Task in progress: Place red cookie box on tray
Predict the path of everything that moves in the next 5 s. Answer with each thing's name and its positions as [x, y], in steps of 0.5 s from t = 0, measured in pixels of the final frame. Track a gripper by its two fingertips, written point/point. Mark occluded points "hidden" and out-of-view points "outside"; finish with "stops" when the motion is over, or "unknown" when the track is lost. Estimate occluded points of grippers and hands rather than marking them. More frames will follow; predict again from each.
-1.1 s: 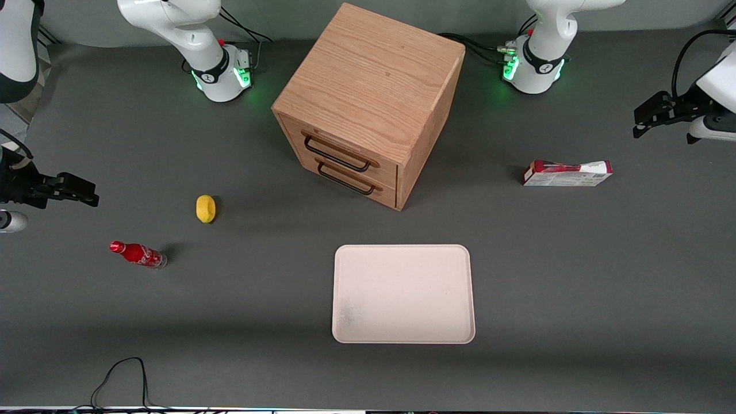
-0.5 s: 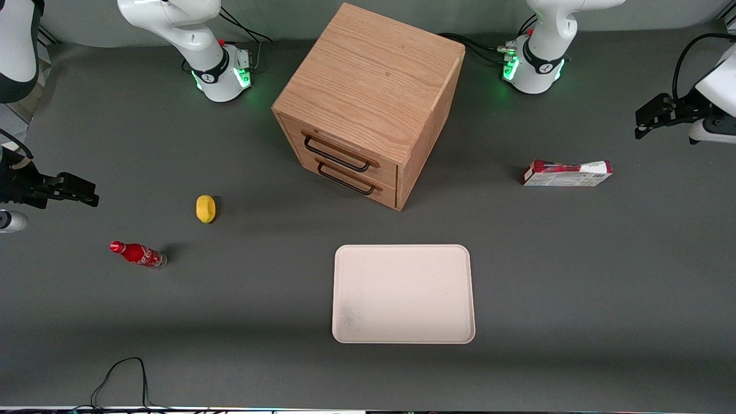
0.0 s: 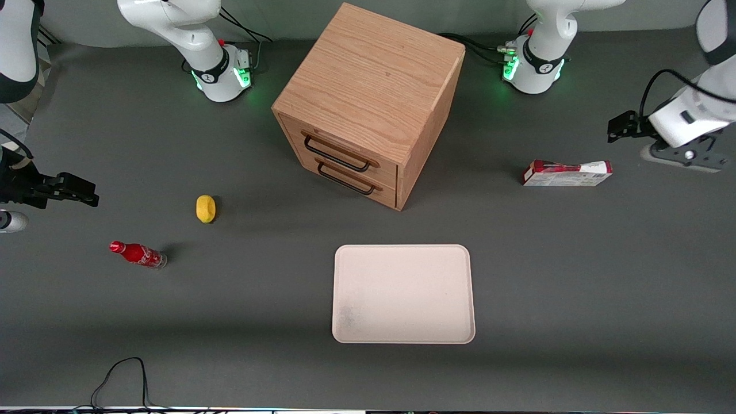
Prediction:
red cookie box: [567, 174] [567, 174] [567, 174] [567, 174] [567, 174] [567, 178] [579, 191] [560, 216] [522, 248] [491, 267] [464, 279]
gripper: [612, 139]/[655, 146] [600, 150]/[630, 174] [594, 150]/[609, 180] [578, 151]/[586, 179] [573, 163]/[577, 181] [573, 173]/[574, 174] [594, 180]/[595, 181] [594, 195]/[595, 197] [541, 237]/[542, 237] [484, 273]/[485, 273] [459, 277]/[460, 277]

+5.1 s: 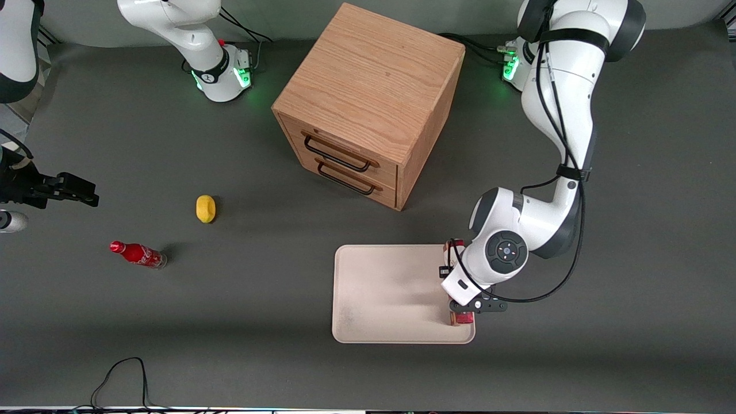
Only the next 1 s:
gripper: [458, 277]/[459, 277] [458, 281]/[484, 281] [545, 238]/[585, 234]

